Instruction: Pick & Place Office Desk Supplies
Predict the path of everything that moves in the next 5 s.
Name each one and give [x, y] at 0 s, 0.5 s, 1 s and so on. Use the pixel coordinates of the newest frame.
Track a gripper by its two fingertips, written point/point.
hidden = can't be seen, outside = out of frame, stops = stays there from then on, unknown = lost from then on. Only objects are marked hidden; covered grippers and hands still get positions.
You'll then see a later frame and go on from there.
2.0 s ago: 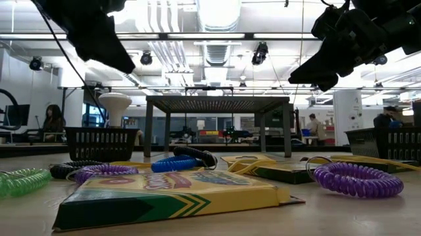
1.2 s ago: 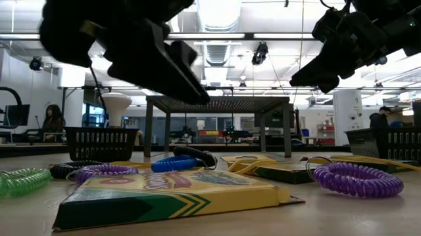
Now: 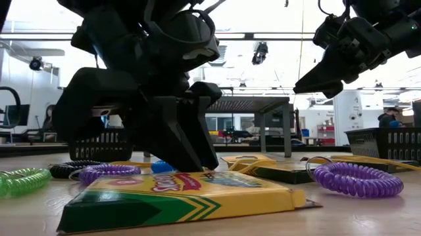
yellow rubber band: [249, 167] [227, 139] [205, 110] [183, 82] [121, 73] hidden hidden hidden hidden hidden hidden
black coil keychain: [78, 170] [78, 170] [78, 170] [78, 170] [78, 170] [78, 170] [78, 170] [78, 170] [78, 170] [79, 168] [76, 125]
robot's left gripper: [213, 172]/[198, 182] [200, 184]/[199, 185] [212, 94]/[212, 94] [174, 36]/[174, 36] [133, 59]/[133, 59] [115, 85]/[117, 86] [156, 68]/[160, 63] [106, 126]/[103, 115] [84, 166]/[82, 162] [90, 173]/[83, 174] [100, 123]/[99, 123]

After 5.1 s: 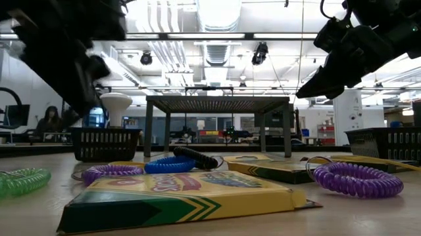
purple coil keychain: [112, 175] [112, 175] [112, 175] [112, 175] [112, 175] [112, 175] [111, 175] [110, 174] [114, 169] [118, 159] hidden
robot's left gripper: [84, 112]/[82, 112] outside outside outside [105, 45]/[103, 31] [116, 117]/[114, 110] [128, 145]/[123, 142] [126, 171]/[118, 176] [124, 174]/[120, 178] [138, 122]/[138, 122] outside

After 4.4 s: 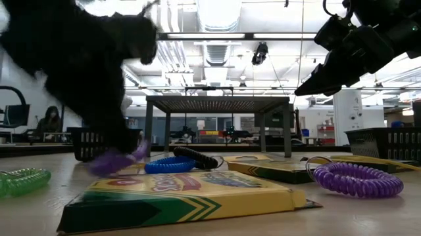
green coil keychain: [17, 182] [17, 182] [17, 182] [17, 182] [17, 182] [17, 182] [17, 182] [17, 182] [22, 181] [38, 172] [25, 78]
robot's left gripper: [134, 148]/[134, 148] [35, 70]/[35, 69] outside outside [88, 33]/[96, 16] [155, 59]/[156, 44] [107, 129]/[76, 127] [59, 155]/outside [72, 173]/[21, 186] [48, 181]/[44, 182] [51, 69]/[49, 69]

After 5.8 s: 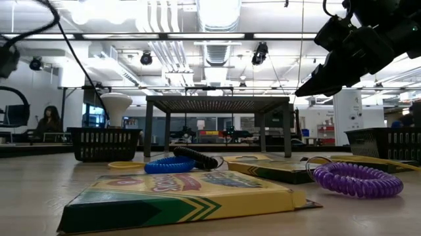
black coil keychain: [196, 158] [196, 158] [196, 158] [196, 158] [196, 158] [196, 158] [196, 158] [195, 159] [202, 159] [207, 160] [207, 160]
robot's left gripper: outside outside outside [106, 52]/[111, 38] [169, 102]/[172, 98] [179, 162]/[174, 171] [169, 184]/[173, 186] [185, 114]/[186, 113] [99, 55]/[98, 52] outside outside

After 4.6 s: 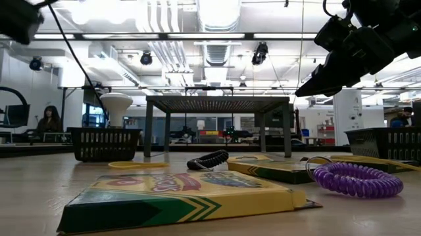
black coil keychain: [207, 160] [207, 160] [207, 160] [207, 160] [207, 160] [207, 160] [205, 161] [165, 131] [125, 102] hidden hidden
robot's left gripper: outside outside [53, 69]/[55, 54] [167, 103]/[174, 96] [207, 136]/[212, 137] [214, 136]/[219, 138] [208, 164]/[213, 168] [209, 167]/[210, 168] [171, 97]/[171, 95] outside outside

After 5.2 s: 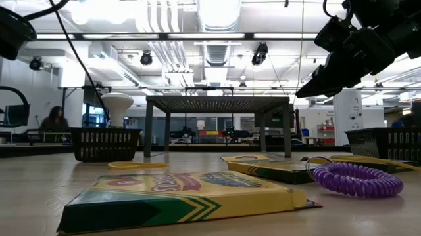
robot's left gripper: outside outside [138, 59]/[142, 43] [177, 123]/[185, 115] [164, 162]/[166, 161] [162, 160]/[163, 159] [151, 161]/[151, 162] [118, 159]/[110, 161] [114, 163]/[104, 166] [115, 169]/[105, 172] [112, 172]/[108, 174]

